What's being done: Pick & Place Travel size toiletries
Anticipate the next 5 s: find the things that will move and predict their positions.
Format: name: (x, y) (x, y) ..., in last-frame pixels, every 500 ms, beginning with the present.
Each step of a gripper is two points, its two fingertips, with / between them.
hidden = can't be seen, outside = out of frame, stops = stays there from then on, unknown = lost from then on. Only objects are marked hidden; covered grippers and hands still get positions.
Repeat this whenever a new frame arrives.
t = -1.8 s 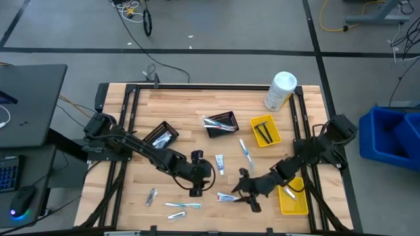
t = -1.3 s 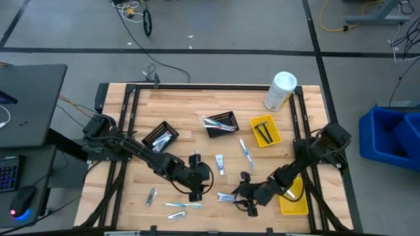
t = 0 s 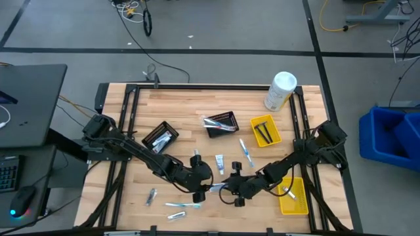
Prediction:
toothpaste tube with red and blue print: (220, 187) (218, 183) (217, 178) (215, 173) (210, 168) (205, 162) hidden hidden (159, 135) (159, 135) hidden
robot's left gripper: (212, 175)/(213, 185) (212, 171)/(214, 181) (211, 173)/(213, 183) (211, 175)/(212, 179) (211, 176)/(211, 178) (204, 167)/(205, 168) (178, 131)/(179, 133) (161, 135)/(162, 136) (156, 137)/(158, 138) (157, 137)/(159, 139) (159, 133)/(163, 136)
robot's right gripper: (223, 187)/(222, 183) (217, 174)/(217, 170) (215, 173)/(215, 169) (215, 173)/(215, 169) (215, 175)/(215, 168) (224, 175)/(227, 164) (225, 178)/(228, 168) (225, 180)/(228, 169) (224, 181)/(226, 170) (222, 182)/(225, 170) (216, 176)/(218, 165)

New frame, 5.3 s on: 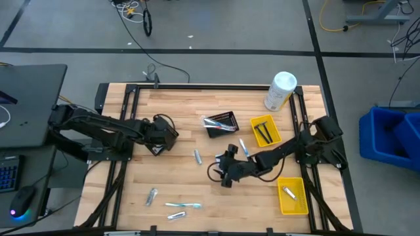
blue and white toothbrush: (246, 153) (246, 153) (246, 153) (246, 153) (240, 158) (238, 161) (234, 155) (221, 135) (217, 123) stops
robot's left gripper: (164, 131)/(168, 134) (187, 150)/(189, 154) (187, 152)/(189, 157) stops
robot's right gripper: (214, 169)/(216, 157) (220, 155)/(223, 146) (244, 161)/(250, 153) (246, 163)/(252, 158) (245, 166)/(247, 163) (243, 168)/(245, 166) (239, 162)/(241, 159) (226, 137)/(227, 133) (225, 126)/(226, 123) (224, 128)/(225, 121) (221, 133)/(223, 123)

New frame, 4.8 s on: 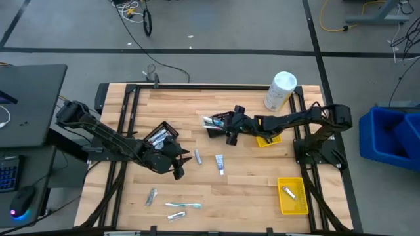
robot's left gripper: (190, 152)/(192, 157) (190, 152)/(192, 157) (191, 155)/(193, 160) (194, 169)/(195, 175) (203, 194)/(203, 200) (199, 199)/(199, 205) (199, 188)/(200, 194) (203, 177)/(206, 187) (209, 161)/(212, 169) (210, 155)/(214, 163) (199, 153)/(205, 157)
robot's right gripper: (222, 128)/(225, 119) (221, 159)/(221, 150) (226, 181)/(226, 170) (228, 185)/(228, 173) (228, 184)/(228, 174) (227, 184)/(228, 173) (226, 177)/(228, 167) (225, 173)/(228, 161) (225, 171)/(228, 161) (229, 178)/(232, 167) (227, 178)/(229, 168)

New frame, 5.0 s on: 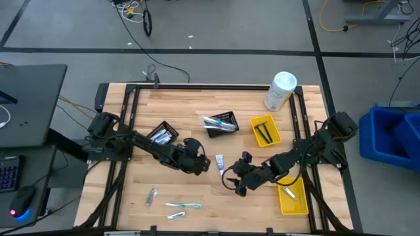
silver nail clipper: hidden (198, 157) (200, 159) (202, 161) (212, 169) (218, 173) (221, 173) (221, 173) (222, 174) (226, 178) hidden
robot's left gripper: (199, 153)/(205, 157) (195, 157)/(202, 159) (195, 157)/(201, 161) (198, 162)/(200, 164) (213, 173)/(213, 176) (216, 176)/(217, 179) (218, 176)/(219, 178) (219, 174)/(219, 177) (218, 173)/(219, 177) (219, 169)/(220, 175) (219, 168)/(220, 174)
robot's right gripper: (227, 178)/(229, 168) (222, 174)/(224, 163) (220, 171)/(222, 161) (221, 177)/(222, 167) (221, 177)/(222, 168) (219, 181)/(219, 170) (219, 178)/(219, 173) (219, 177)/(219, 174) (220, 177)/(220, 174) (224, 176)/(224, 174) (259, 192)/(258, 189)

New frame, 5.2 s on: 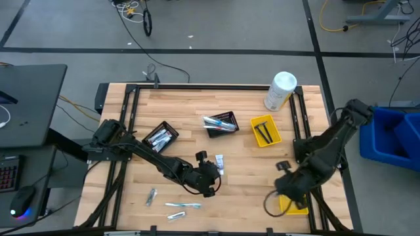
robot's left gripper: (219, 168)/(220, 174) (219, 165)/(221, 171) (219, 165)/(221, 171) (219, 166)/(220, 172) (207, 179)/(207, 186) (200, 184)/(200, 190) stops
robot's right gripper: (283, 192)/(281, 190) (298, 195)/(297, 192) (295, 197)/(291, 192) (269, 204)/(266, 197) (243, 191)/(242, 180) (230, 184)/(230, 173) (217, 168)/(222, 159) (218, 169)/(222, 161) (219, 170)/(221, 164) (221, 173)/(223, 164) (223, 174)/(225, 166)

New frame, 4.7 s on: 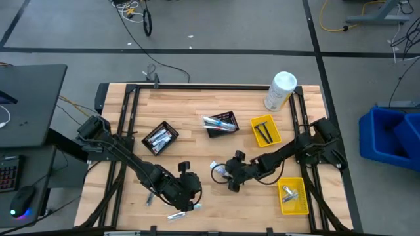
pale blue toothpaste tube: (220, 169) (219, 171) (218, 172) (218, 169) (218, 168) (219, 170) (219, 170) (205, 169) (177, 148) hidden hidden
robot's left gripper: (201, 183)/(201, 189) (203, 180)/(203, 187) (206, 172)/(206, 180) (200, 161)/(206, 168) (207, 165)/(211, 173) (212, 170)/(214, 174) (213, 172)/(214, 173) (204, 171)/(204, 171) (168, 144)/(169, 145) (158, 143)/(158, 143) (160, 143)/(161, 144)
robot's right gripper: (224, 177)/(226, 166) (224, 174)/(225, 169) (220, 174)/(220, 169) (222, 169)/(223, 164) (220, 170)/(221, 166) (220, 171)/(221, 166) (219, 171)/(220, 166) (218, 172)/(221, 162) (218, 172)/(223, 161) (216, 174)/(219, 163) (216, 172)/(218, 162)

